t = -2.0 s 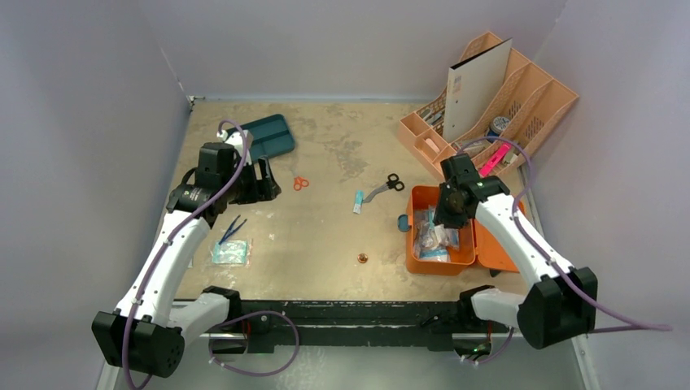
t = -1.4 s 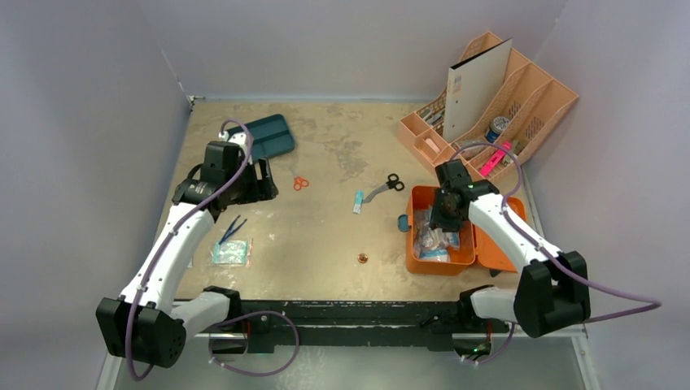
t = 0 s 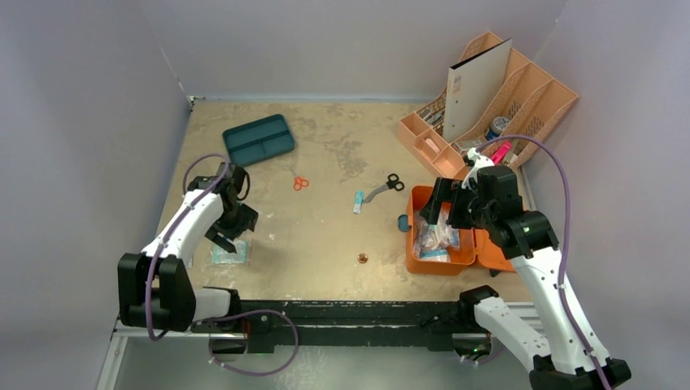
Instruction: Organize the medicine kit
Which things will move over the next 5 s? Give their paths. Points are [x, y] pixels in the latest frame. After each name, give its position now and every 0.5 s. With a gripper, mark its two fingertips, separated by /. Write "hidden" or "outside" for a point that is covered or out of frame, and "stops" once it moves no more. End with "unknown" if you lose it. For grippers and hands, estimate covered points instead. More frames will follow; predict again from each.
clear zip bag with teal gauze: [231, 253] [231, 253] [232, 254] [245, 255] [264, 255] [263, 255] [276, 250] [289, 248] stops
blue tweezers: hidden hidden hidden hidden [245, 231] hidden [257, 225] stops
robot's left gripper: [234, 250]/[250, 230] [232, 250]/[240, 236] [242, 252]/[246, 244] [262, 249]/[266, 243] [291, 233]/[298, 226] [263, 241]/[271, 233] [280, 251]/[288, 243] [312, 233]/[322, 226] [282, 223]/[300, 213] [259, 242]/[275, 234] [267, 259]/[275, 254]
robot's right gripper: [422, 211]/[452, 214] [420, 211]/[450, 214] [417, 210]/[447, 212] [418, 208]/[448, 209] [420, 210]/[450, 211] [420, 211]/[451, 213] [421, 212]/[451, 214] [421, 213]/[451, 214] [409, 209]/[435, 212] stops

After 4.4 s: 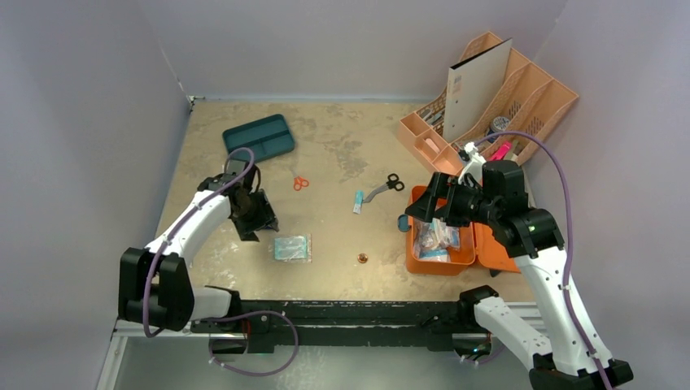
clear zip bag with teal gauze: [291, 248] [291, 248] [294, 247] [292, 230] [336, 224] [342, 219] [347, 213] [344, 213] [356, 220] [396, 221] [439, 222]
robot's left gripper: [260, 238]/[277, 229] [264, 260]/[275, 253] [274, 250]/[275, 249] [292, 214]/[293, 213] [331, 215]/[331, 215] [338, 209]/[338, 209] [340, 202]/[340, 203] [340, 201]/[340, 201] [337, 197]/[341, 201] [312, 197]/[333, 206] [297, 209]/[321, 220]
robot's right gripper: [408, 209]/[432, 212] [408, 211]/[433, 214] [408, 211]/[433, 215] [399, 207]/[419, 209] [375, 208]/[388, 202] [362, 211]/[370, 200] [356, 206]/[360, 191] [353, 204]/[353, 201] [361, 211]/[361, 211] [401, 208]/[401, 208] [440, 210]/[440, 210]

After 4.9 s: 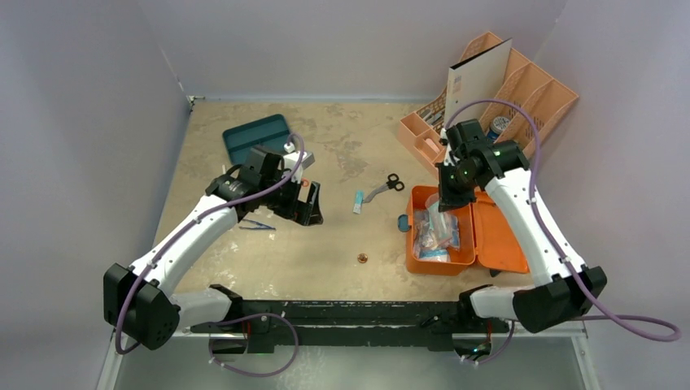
teal divided tray: [259, 140] [259, 140] [259, 140] [259, 140] [259, 140] [259, 140] [259, 140] [259, 140] [258, 140] [259, 140] [273, 164]
robot's left gripper: [298, 210]/[322, 220] [295, 207]/[320, 218] [295, 207]/[320, 218] [294, 207]/[319, 218] [291, 206]/[317, 216] [282, 205]/[310, 215] [265, 179]/[297, 184] [250, 148]/[268, 145] [259, 152]/[265, 150] [262, 151]/[263, 150] [268, 142]/[269, 142]
robot's right gripper: [440, 209]/[440, 209] [431, 218]/[431, 218] [435, 215]/[442, 215] [439, 208]/[445, 209] [428, 222]/[431, 223] [430, 218]/[436, 219] [420, 193]/[443, 198] [414, 199]/[440, 203] [414, 193]/[439, 197] [413, 196]/[438, 201] [417, 203]/[444, 207]

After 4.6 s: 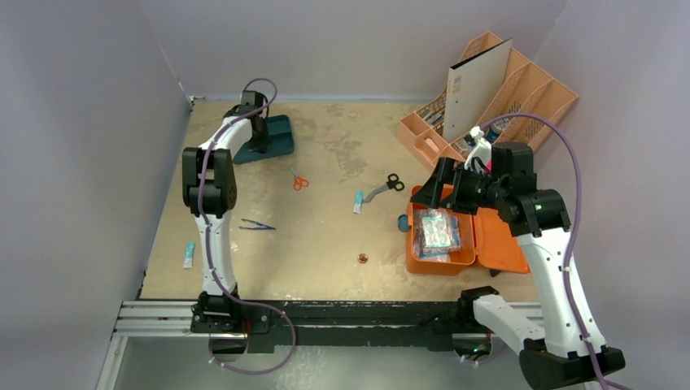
teal divided tray: [260, 140] [277, 173] [294, 205] [309, 235] [309, 235] stops
robot's left gripper: [263, 151]/[264, 150] [270, 137]/[271, 137] [310, 177]/[312, 178] [308, 215]/[308, 216] [285, 189]/[303, 196] [261, 215]/[286, 212] [273, 219]/[295, 214] [278, 214]/[301, 208] [265, 181]/[292, 182] [249, 188]/[279, 190] [239, 186]/[271, 187]
robot's right gripper: [413, 197]/[439, 202] [418, 204]/[447, 207] [427, 206]/[458, 209] [428, 209]/[458, 213] [425, 209]/[454, 214] [420, 205]/[448, 211] [416, 207]/[443, 212] [403, 215]/[430, 217] [377, 208]/[402, 208] [358, 200]/[371, 200] [354, 205]/[363, 204]

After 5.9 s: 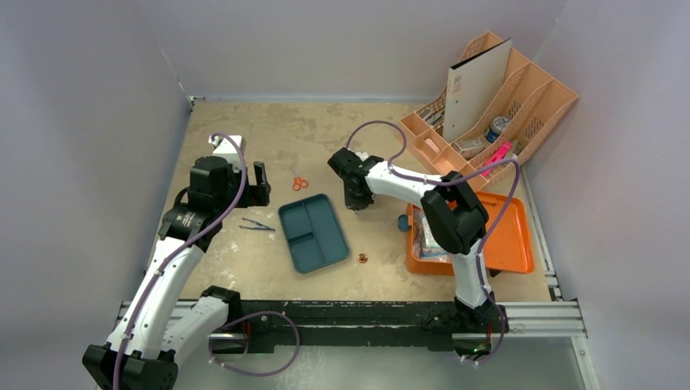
small light-blue sachet: hidden hidden [317, 227] [306, 244] [306, 256] stops
robot's left gripper: [237, 186]/[269, 187] [236, 186]/[267, 187] [234, 187]/[266, 187] [231, 192]/[263, 192] [228, 192]/[261, 191] [229, 193]/[261, 192] [225, 203]/[258, 200] [195, 228]/[221, 209] [180, 249]/[196, 223] [186, 259]/[201, 234] [191, 259]/[205, 234]
robot's right gripper: [356, 208]/[357, 208] [358, 211]/[358, 211] [336, 214]/[336, 214] [307, 253]/[307, 253] [310, 259]/[314, 257] [314, 246]/[320, 242] [322, 230]/[343, 220] [356, 230]/[383, 214] [369, 237]/[397, 220] stops

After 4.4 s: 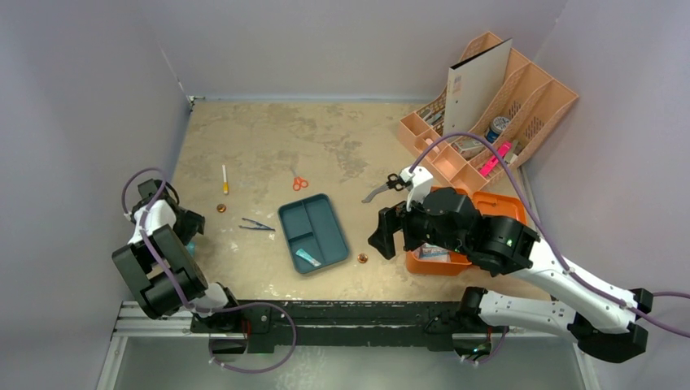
small light-blue sachet: [189, 255] [191, 253] [194, 252] [196, 253] [197, 251] [197, 248] [203, 237] [224, 218] [258, 225] [292, 248] [304, 249]
robot's left gripper: [185, 259]/[200, 234] [190, 258]/[204, 234] [203, 252]/[215, 227] [193, 258]/[205, 236] [192, 258]/[199, 244] [195, 251]/[196, 248] [195, 239]/[196, 238] [224, 211]/[224, 209] [259, 220]/[260, 219] [289, 243]/[289, 242] [302, 244]/[303, 242]
robot's right gripper: [370, 238]/[397, 221] [369, 238]/[397, 221] [366, 238]/[394, 221] [364, 237]/[392, 220] [366, 237]/[394, 221] [367, 237]/[395, 221] [369, 238]/[396, 222] [374, 232]/[404, 218] [377, 230]/[408, 217] [380, 234]/[411, 221] [385, 236]/[416, 224]

